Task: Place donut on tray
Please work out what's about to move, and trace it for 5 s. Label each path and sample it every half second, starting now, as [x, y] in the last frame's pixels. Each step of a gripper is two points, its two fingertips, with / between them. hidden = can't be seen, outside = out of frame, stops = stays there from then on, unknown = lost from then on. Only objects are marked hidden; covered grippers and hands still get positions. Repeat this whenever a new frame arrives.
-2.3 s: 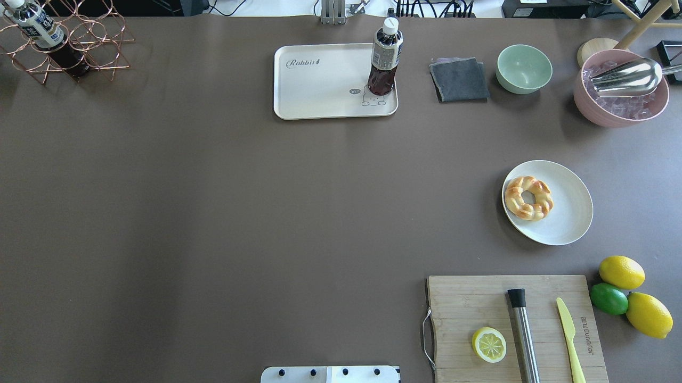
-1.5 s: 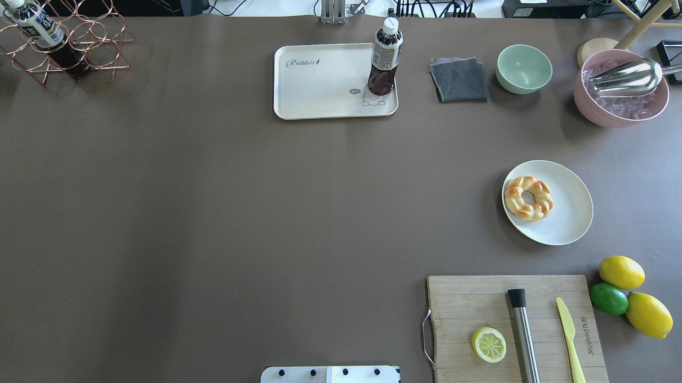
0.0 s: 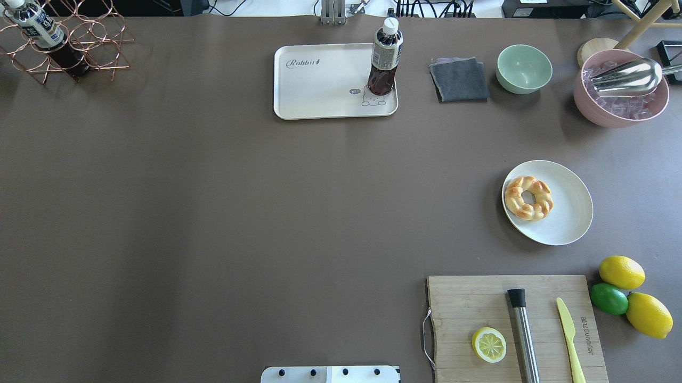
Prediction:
robot's right gripper: outside outside outside outside outside [659, 177]/outside [635, 186]/[671, 183] [601, 190]/[636, 191] [580, 192]/[611, 195] [573, 194]/[601, 197] [573, 196]/[592, 197]

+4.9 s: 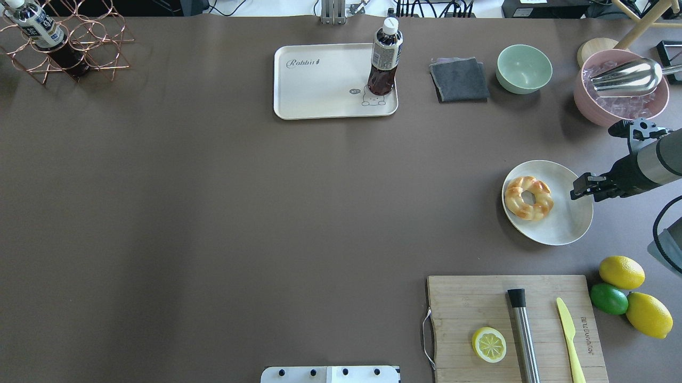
white round plate: [548, 202] [542, 198] [500, 179] [441, 170] [386, 168] [370, 168] [361, 179] [352, 191] [341, 200] [328, 200] [326, 201]
golden twisted donut: [529, 198] [525, 191] [483, 173] [425, 163] [374, 159] [357, 159] [348, 169] [338, 181] [328, 190] [316, 190] [315, 190]
robot's left gripper: outside outside outside outside [59, 158]/[98, 136] [185, 187]/[226, 168] [240, 211]/[276, 193] [254, 215]/[287, 197] [260, 215]/[291, 198] stops
robot's right gripper: [572, 196]/[594, 197] [579, 197]/[581, 198] [541, 177]/[543, 177] [485, 176]/[486, 176] [433, 177]/[435, 178] [418, 177]/[419, 178] [410, 187]/[412, 188] [402, 199]/[404, 199] [391, 206]/[393, 206] [380, 206]/[382, 206] [379, 205]/[381, 206]

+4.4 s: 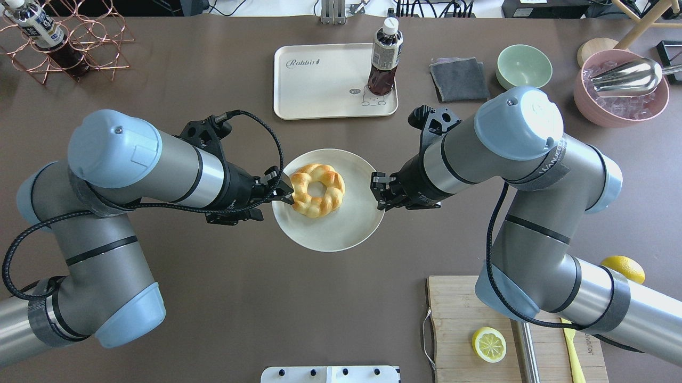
white round plate: [328, 200] [326, 201] [326, 201] [327, 201] [327, 200] [328, 200] [323, 179] [310, 133] [303, 84] [309, 72] [315, 72]
golden twisted donut: [317, 190] [315, 190] [314, 190] [314, 190] [315, 190] [315, 191] [310, 172] [298, 129] [291, 82] [299, 71] [305, 72]
robot's left gripper: [262, 216]/[291, 200] [262, 217]/[289, 201] [264, 217]/[288, 203] [265, 219]/[288, 206] [270, 220]/[288, 209] [279, 215]/[281, 214] [277, 212]/[279, 211] [269, 157]/[270, 156] [268, 110]/[269, 108] [280, 97]/[281, 96] [288, 100]/[291, 96]
robot's right gripper: [380, 206]/[382, 206] [379, 206]/[381, 206] [379, 206]/[380, 206] [379, 206]/[381, 206] [380, 206]/[382, 206] [380, 205]/[383, 206] [375, 199]/[405, 207] [399, 200]/[442, 212] [414, 200]/[456, 212] [426, 196]/[467, 209] [429, 195]/[470, 208]

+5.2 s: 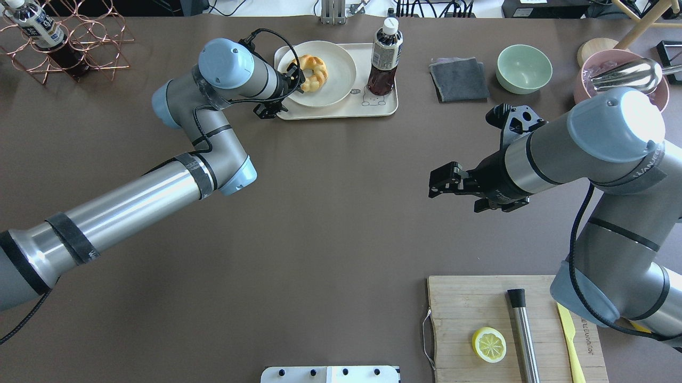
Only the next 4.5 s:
robot's left gripper: [286, 108]/[297, 94] [237, 118]/[264, 94] [155, 118]/[188, 104] [53, 130]/[87, 129] outside outside outside outside outside outside
robot's right gripper: [431, 194]/[473, 207] [457, 187]/[498, 198] [524, 177]/[566, 181] [616, 160]/[656, 160] outside outside outside outside outside outside

